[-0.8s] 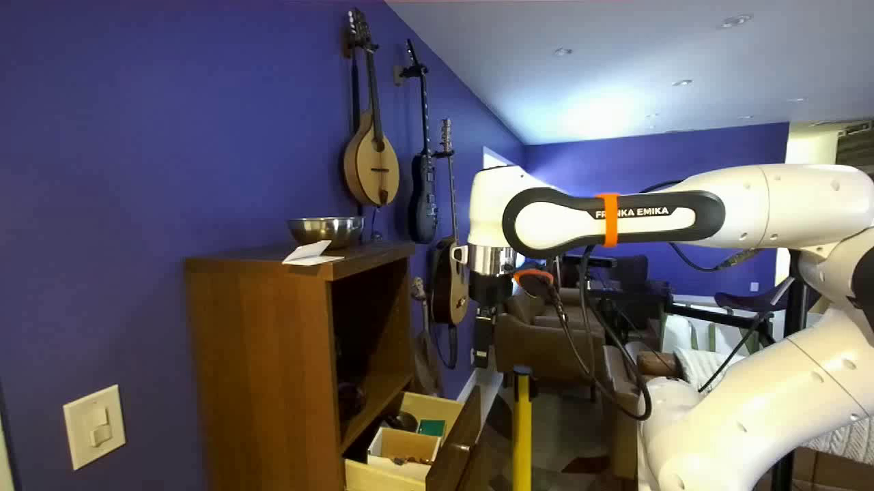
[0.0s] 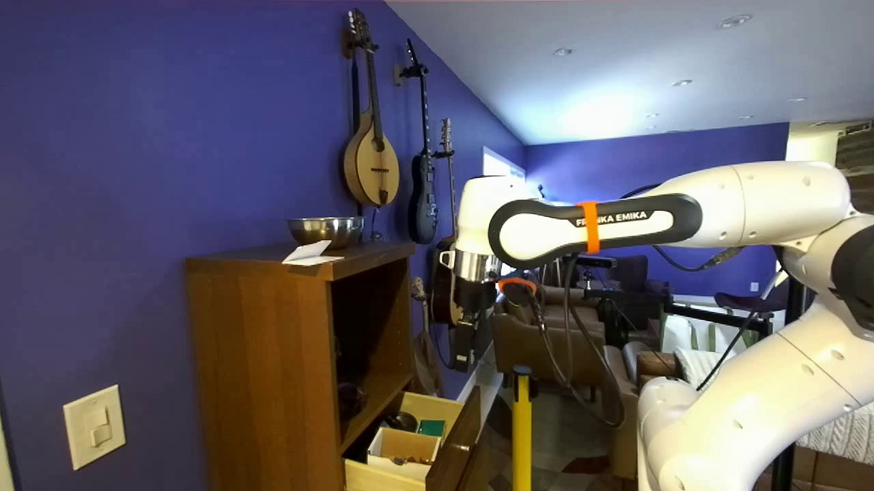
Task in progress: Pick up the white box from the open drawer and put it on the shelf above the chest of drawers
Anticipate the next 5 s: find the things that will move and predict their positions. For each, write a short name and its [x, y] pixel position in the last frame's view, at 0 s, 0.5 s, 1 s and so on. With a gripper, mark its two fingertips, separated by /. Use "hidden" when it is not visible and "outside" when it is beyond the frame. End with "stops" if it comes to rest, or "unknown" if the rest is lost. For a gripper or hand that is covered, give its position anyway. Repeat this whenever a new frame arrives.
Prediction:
white cardboard box: [403, 460] [403, 460] [403, 460] [403, 460] [403, 460] [403, 460] [406, 453] [409, 422] [406, 377] [398, 357] [385, 350]
gripper: [471, 347]/[462, 367] [444, 385]/[436, 408] [423, 401]/[415, 420] [416, 401]/[406, 422] [424, 422]/[412, 440] [424, 437]/[418, 446] [425, 441]/[424, 442] [436, 407]/[435, 407] [429, 368]/[428, 368] [423, 356]/[422, 356] [404, 341]/[403, 341]

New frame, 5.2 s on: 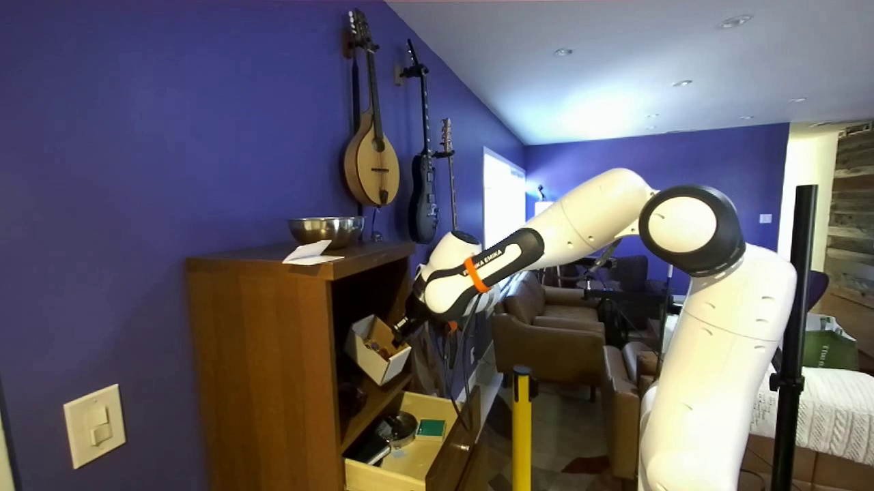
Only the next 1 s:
white cardboard box: [378, 349] [376, 366] [376, 370]

